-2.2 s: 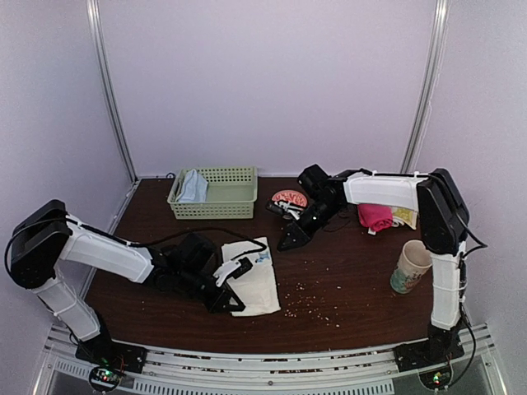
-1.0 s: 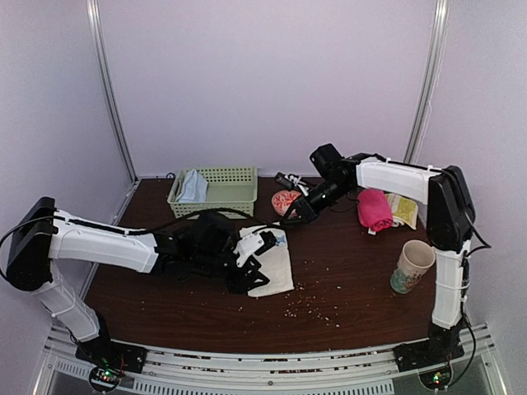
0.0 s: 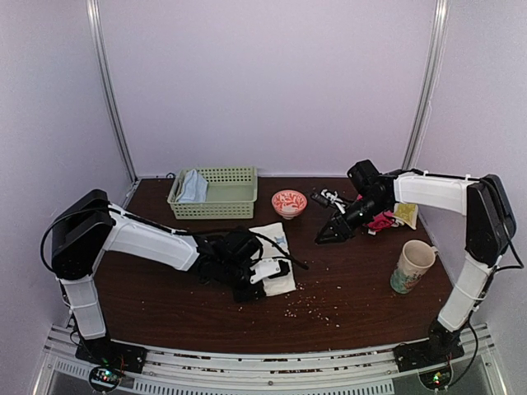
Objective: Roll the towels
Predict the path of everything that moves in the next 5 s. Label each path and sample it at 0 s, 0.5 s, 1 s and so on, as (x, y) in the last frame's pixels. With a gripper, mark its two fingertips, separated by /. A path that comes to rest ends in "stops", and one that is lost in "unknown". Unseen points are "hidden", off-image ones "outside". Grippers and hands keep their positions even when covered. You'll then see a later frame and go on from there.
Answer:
white towel: (269, 261) (272, 263) (272, 265) (272, 266) (272, 267) (271, 268) (271, 269) (272, 270) (273, 272) (275, 273) (282, 274)
robot's left gripper: (262, 288)/(264, 296) (270, 291)/(270, 293) (271, 294)/(272, 294) (271, 293)/(271, 294) (249, 291)/(254, 299) (265, 285)/(271, 298) (271, 292)/(272, 294) (265, 292)/(268, 296) (267, 295)/(270, 306) (272, 295)/(275, 306) (277, 300)/(277, 302)
robot's right gripper: (316, 241)/(318, 237) (342, 282)/(342, 269) (305, 297)/(303, 278) (290, 297)/(288, 285) (283, 291)/(283, 290) (287, 293)/(287, 292) (288, 293)/(288, 293) (288, 299)/(288, 299) (287, 299)/(287, 299) (288, 300)/(288, 300) (299, 259)/(301, 258)

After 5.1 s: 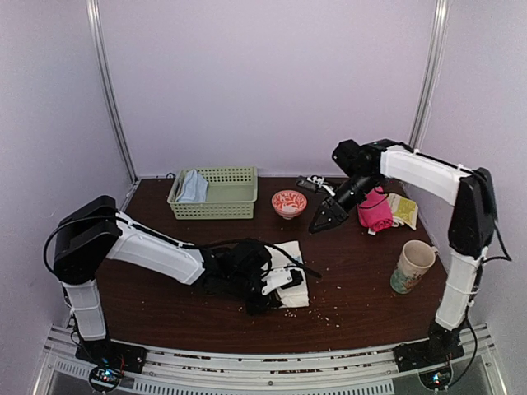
white towel: (283, 275) (288, 275) (291, 275) (288, 278) (288, 285) (289, 287) (290, 286) (296, 287) (302, 283) (303, 286) (302, 289)
robot's left gripper: (280, 303)/(280, 304) (290, 299)/(290, 300) (290, 302)/(291, 303) (284, 300)/(286, 302) (243, 275)/(250, 284) (285, 295)/(288, 310) (286, 298)/(287, 309) (291, 312)/(291, 316) (301, 301)/(301, 303) (299, 309)/(299, 310) (298, 310)/(299, 311)
robot's right gripper: (309, 233)/(311, 230) (334, 281)/(332, 270) (307, 310)/(305, 297) (300, 300)/(300, 299) (302, 312)/(302, 312) (304, 304)/(304, 304) (304, 303)/(304, 303) (312, 252)/(313, 250) (346, 238)/(341, 226) (324, 302)/(321, 287) (305, 310)/(303, 299)

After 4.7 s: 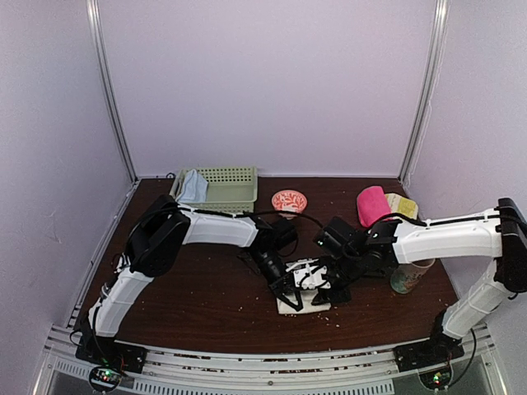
white towel: (303, 288) (301, 289) (297, 289) (299, 289) (300, 290) (301, 290) (301, 288) (299, 290) (295, 297) (292, 299) (287, 303)
robot's left gripper: (298, 310)/(299, 311) (298, 310)/(298, 311) (259, 292)/(264, 301) (289, 283)/(292, 301) (297, 292)/(297, 308) (298, 301)/(298, 308) (295, 304)/(295, 307) (296, 303)/(296, 304) (294, 308)/(294, 308) (291, 307)/(293, 307) (254, 257)/(261, 263)
robot's right gripper: (312, 304)/(310, 290) (304, 309)/(303, 303) (301, 305)/(301, 303) (302, 302)/(302, 302) (304, 303)/(304, 303) (305, 302)/(305, 302) (309, 227)/(309, 222) (325, 271)/(320, 255) (313, 307)/(310, 290) (306, 310)/(305, 307) (298, 314)/(297, 312)

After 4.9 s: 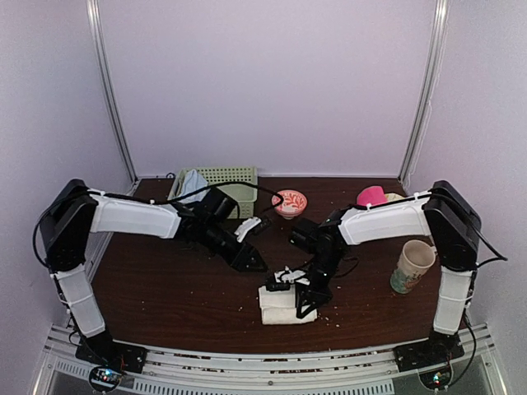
white towel: (287, 304) (287, 301) (291, 303) (294, 304) (298, 298) (299, 296) (295, 299) (293, 297) (292, 295) (294, 301) (295, 302)
robot's left gripper: (262, 266)/(267, 271) (266, 275)/(272, 293) (284, 303)/(284, 318) (287, 309)/(287, 315) (296, 301)/(297, 305) (294, 305)/(296, 307) (294, 306)/(295, 307) (268, 280)/(274, 289) (262, 270)/(271, 289) (287, 287)/(289, 308) (291, 293)/(291, 306)
robot's right gripper: (299, 316)/(298, 313) (298, 310)/(299, 309) (300, 309)/(300, 309) (300, 283)/(299, 281) (339, 203)/(334, 189) (324, 307)/(318, 291) (309, 310)/(307, 300) (304, 304)/(303, 301) (304, 299)/(304, 297) (306, 303)/(306, 302) (307, 302)/(307, 302)

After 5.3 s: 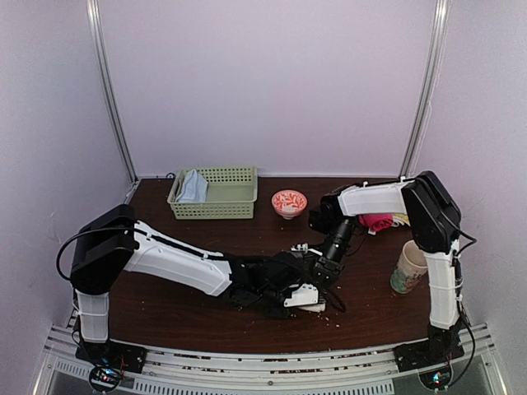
white towel: (297, 301) (292, 298) (283, 293) (281, 294) (274, 295) (272, 299) (275, 297) (282, 300) (285, 295) (283, 254) (259, 187)
robot's left gripper: (293, 296)/(293, 305) (283, 298)/(285, 306) (277, 299)/(279, 303) (276, 301)/(278, 304) (267, 295)/(272, 303) (231, 267)/(241, 280) (266, 286)/(270, 307) (279, 296)/(278, 317) (286, 291)/(286, 299) (279, 248)/(281, 254) (253, 187)/(257, 191)
robot's right gripper: (313, 296)/(312, 293) (324, 220)/(320, 211) (320, 297)/(313, 280) (298, 302)/(294, 280) (291, 299)/(289, 291) (287, 301)/(286, 295) (291, 300)/(291, 298) (297, 301)/(297, 301) (298, 297)/(299, 298) (315, 216)/(315, 210) (334, 209)/(340, 194)

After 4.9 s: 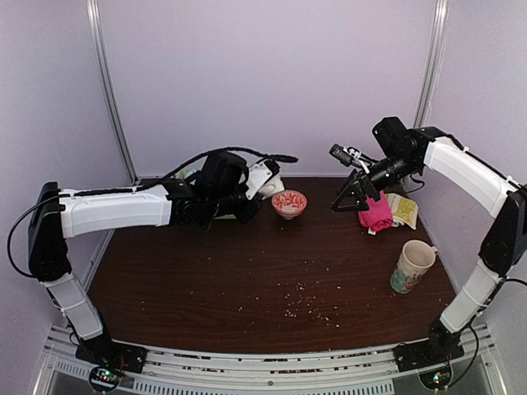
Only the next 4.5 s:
white towel: (263, 188) (231, 181) (210, 183) (209, 189) stops
robot's left gripper: (255, 191)/(259, 196) (227, 180)/(232, 182) (209, 183)/(213, 183) (205, 193)/(211, 192) (202, 195)/(213, 193) (201, 194)/(214, 193) (201, 192)/(216, 192) (200, 188)/(215, 188) (197, 156)/(214, 156) (177, 148)/(198, 154)
robot's right gripper: (333, 209)/(338, 196) (341, 219)/(356, 198) (340, 219)/(356, 198) (339, 219)/(355, 198) (339, 220)/(355, 200) (339, 221)/(355, 201) (339, 222)/(355, 202) (339, 222)/(355, 202) (348, 187)/(370, 170) (368, 143)/(398, 140)

